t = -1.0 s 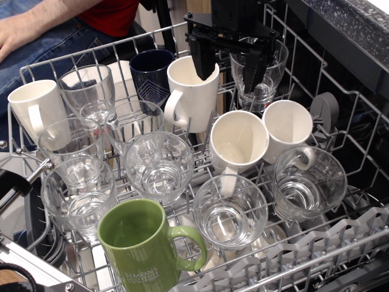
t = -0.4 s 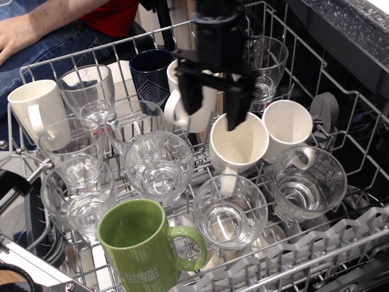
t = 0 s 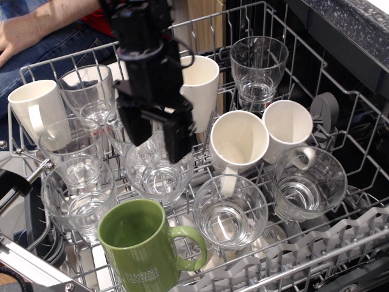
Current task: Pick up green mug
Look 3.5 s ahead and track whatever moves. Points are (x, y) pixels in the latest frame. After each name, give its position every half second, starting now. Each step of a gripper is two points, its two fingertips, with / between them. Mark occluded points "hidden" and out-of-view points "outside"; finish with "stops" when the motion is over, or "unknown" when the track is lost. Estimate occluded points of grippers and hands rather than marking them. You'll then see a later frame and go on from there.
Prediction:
green mug: (145, 248) (145, 248) (145, 248) (145, 248) (145, 248) (136, 250) (133, 226) (122, 197)
black robot gripper: (139, 145)/(174, 162) (136, 183)/(167, 205) (132, 212)/(164, 235) (130, 236)/(160, 264) (140, 251)/(156, 270) (133, 259)/(143, 275) (132, 239)/(141, 254) (122, 215)/(129, 231)

